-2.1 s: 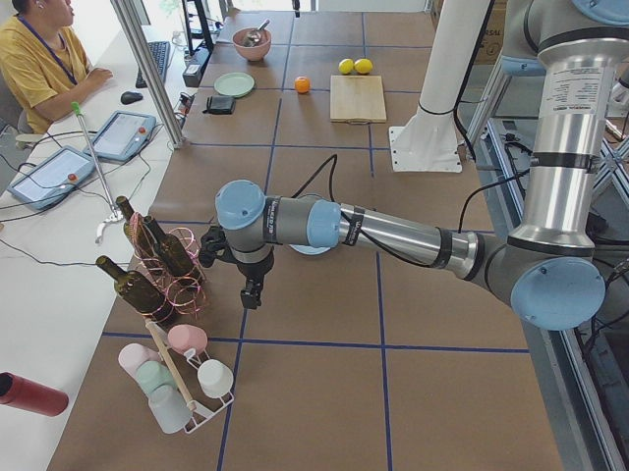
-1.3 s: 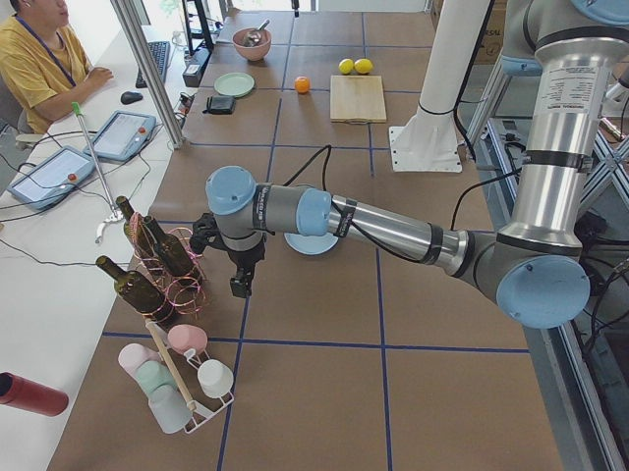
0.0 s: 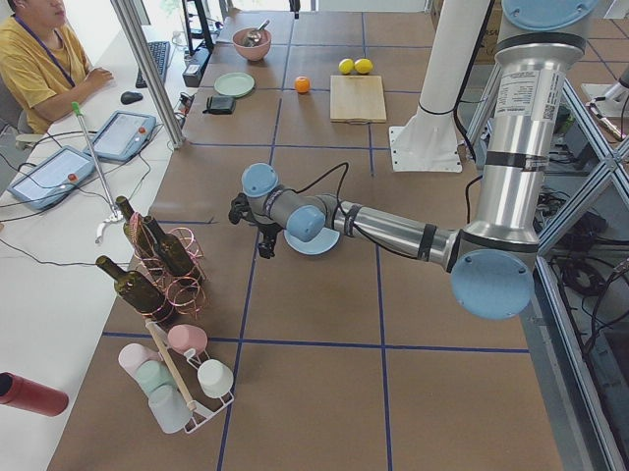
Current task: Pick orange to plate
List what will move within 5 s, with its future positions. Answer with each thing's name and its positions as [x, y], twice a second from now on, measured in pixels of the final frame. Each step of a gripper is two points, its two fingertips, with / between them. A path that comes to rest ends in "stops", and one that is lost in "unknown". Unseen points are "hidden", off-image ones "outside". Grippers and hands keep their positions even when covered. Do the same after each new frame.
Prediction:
light blue plate: [312, 236] [312, 236] [312, 236] [312, 236] [310, 223] [307, 193] [303, 162] [302, 146] stops
robot's left gripper: [272, 255]/[282, 230] [286, 254]/[294, 231] [293, 262]/[301, 241] [297, 258]/[301, 246] [297, 249]/[299, 243] [292, 221]/[292, 221] [294, 167]/[294, 166] [306, 154]/[306, 153] [309, 160]/[308, 159] [309, 143]/[307, 129] [308, 138]/[305, 120]
robot's right gripper: [297, 21]/[293, 14] [297, 22]/[293, 15] [297, 22]/[293, 16] [297, 22]/[292, 15] [296, 22]/[292, 15] [296, 22]/[292, 16] [297, 23]/[292, 16] [297, 23]/[292, 16] [296, 24]/[292, 17] [293, 41]/[291, 34] [293, 69]/[295, 62]

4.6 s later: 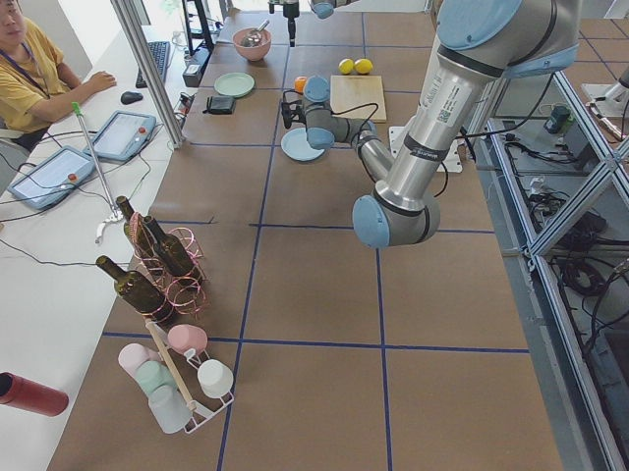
orange: [302, 84] [302, 84] [302, 84] [302, 84] [301, 89] [299, 98] [297, 107] hidden hidden hidden hidden
robot's left gripper: [309, 140]/[306, 123] [308, 138]/[305, 120] [308, 139]/[305, 121] [308, 141]/[305, 123] [308, 142]/[305, 123] [305, 136]/[303, 116] [295, 120]/[293, 99] [291, 127]/[289, 104] stops
robot's right gripper: [293, 47]/[292, 41] [293, 71]/[295, 64] [299, 82]/[300, 74] [303, 90]/[303, 81] [302, 92]/[303, 82] [300, 93]/[300, 86] [296, 115]/[299, 109] [296, 135]/[301, 129] [300, 142]/[304, 135] stops

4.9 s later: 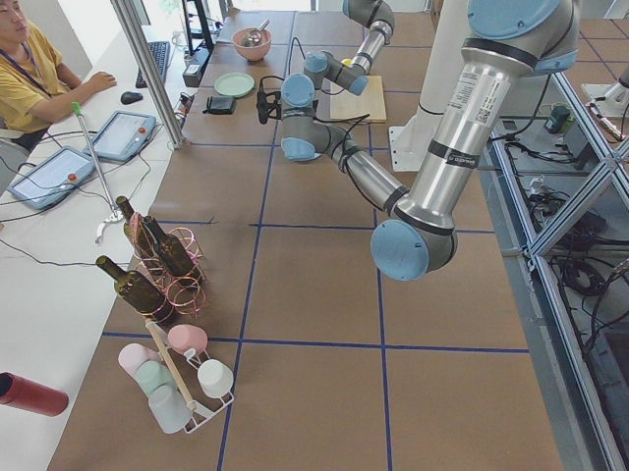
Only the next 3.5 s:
robot's left gripper: [290, 131]/[288, 108] [290, 131]/[288, 108] [289, 134]/[287, 111] [281, 168]/[283, 146] [265, 224]/[275, 203] [239, 270]/[253, 249] [244, 274]/[256, 248] [250, 292]/[266, 263]
robot's right gripper: [298, 144]/[303, 137] [297, 141]/[303, 133] [294, 100]/[301, 96] [285, 43]/[289, 40] [288, 23]/[287, 14] [285, 15]/[282, 6] [285, 16]/[282, 7] [290, 17]/[286, 9]

